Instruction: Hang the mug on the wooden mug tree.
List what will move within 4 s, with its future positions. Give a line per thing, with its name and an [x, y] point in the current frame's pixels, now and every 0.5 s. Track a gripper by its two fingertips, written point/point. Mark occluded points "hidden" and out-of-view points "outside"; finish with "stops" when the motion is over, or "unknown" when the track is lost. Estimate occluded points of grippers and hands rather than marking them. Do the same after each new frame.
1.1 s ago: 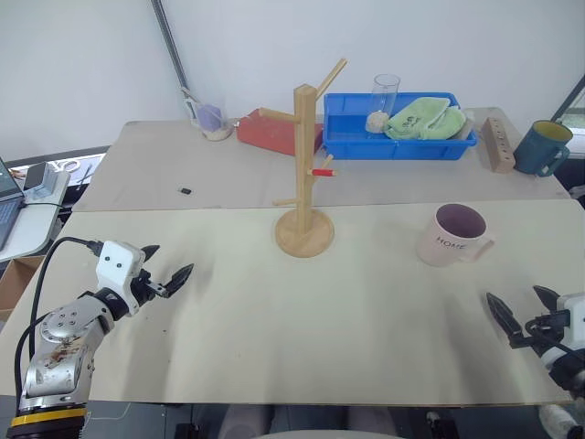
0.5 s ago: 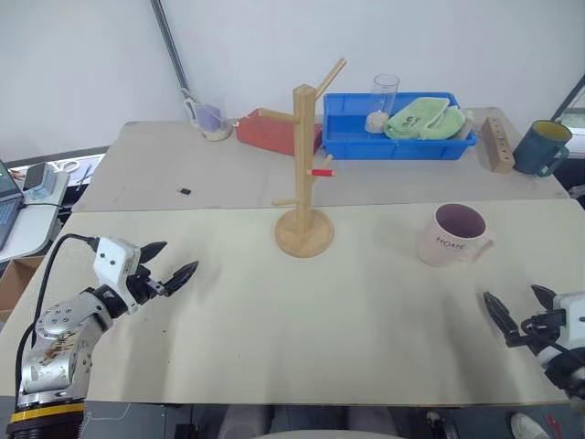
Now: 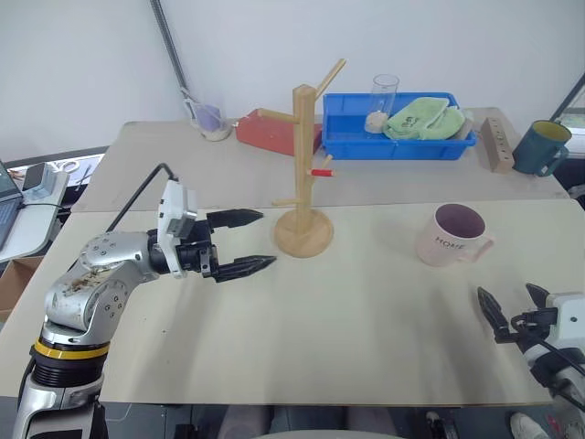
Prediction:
pink HOME mug: [453, 236] [453, 236] [453, 236] [456, 238] [429, 231] [382, 217] [340, 215] [325, 211] [310, 207]
left gripper: [264, 215]/[277, 258] [293, 218]/[301, 268] [292, 214]/[301, 264] [290, 213]/[301, 262] [285, 213]/[296, 260] [276, 212]/[288, 258] [268, 204]/[281, 249] [266, 197]/[281, 241] [263, 191]/[281, 233]
right gripper: [478, 287]/[526, 284] [469, 265]/[515, 269] [465, 256]/[503, 260] [470, 255]/[490, 256] [445, 233]/[453, 232] [396, 196]/[402, 191] [349, 177]/[353, 171] [332, 173]/[336, 166] [315, 168]/[320, 162]

